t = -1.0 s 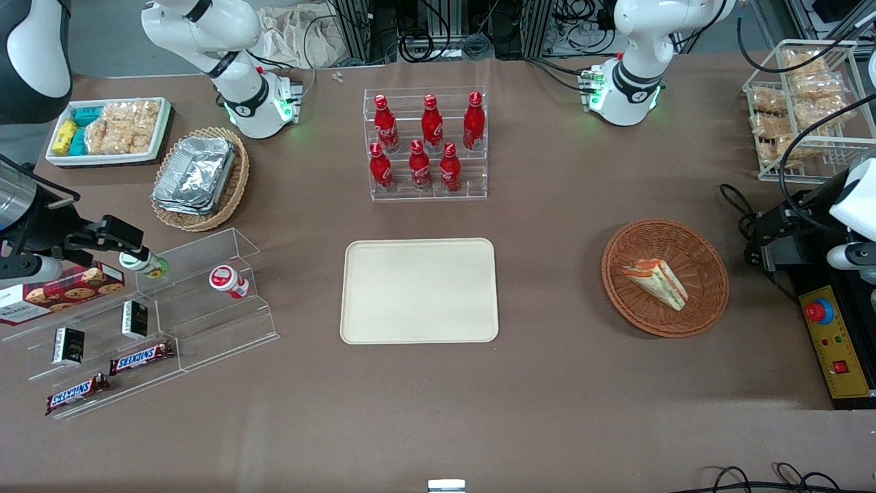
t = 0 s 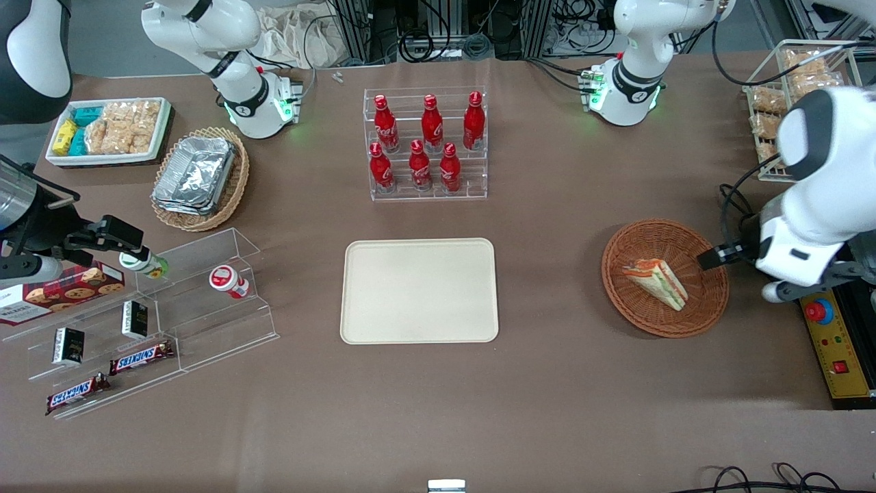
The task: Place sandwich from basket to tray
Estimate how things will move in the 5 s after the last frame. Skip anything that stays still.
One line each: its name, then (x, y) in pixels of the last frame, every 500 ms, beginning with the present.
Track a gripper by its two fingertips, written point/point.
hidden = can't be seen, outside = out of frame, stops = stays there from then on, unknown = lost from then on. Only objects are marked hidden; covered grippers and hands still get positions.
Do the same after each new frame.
triangular wrapped sandwich: (657, 282) (657, 282) (657, 282) (658, 281) (665, 277) (702, 260) (672, 257) (582, 251) (516, 271) (479, 292) (473, 289)
gripper: (705, 266)/(750, 251) (672, 279)/(703, 253) (652, 287)/(675, 259) (648, 288)/(667, 264) (661, 278)/(667, 269) (700, 258)/(705, 253) (667, 247)/(674, 243) (578, 235)/(585, 234) (509, 252)/(514, 251) (470, 275)/(475, 275) (468, 275)/(473, 275)

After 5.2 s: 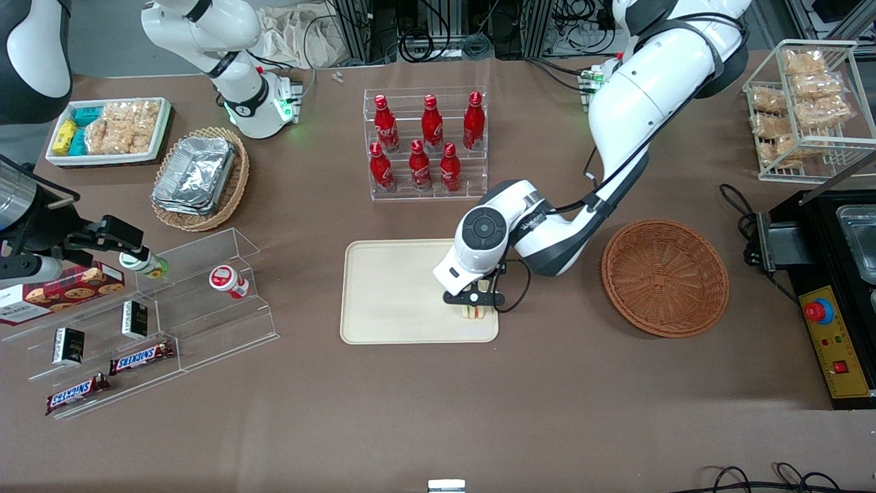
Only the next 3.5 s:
gripper: (465, 275)/(477, 276) (486, 276)/(526, 275) (581, 264)/(632, 260) (644, 255)/(698, 244) (677, 257)/(731, 244) (750, 243)/(811, 238) (781, 233)/(845, 235) (788, 231)/(853, 233)

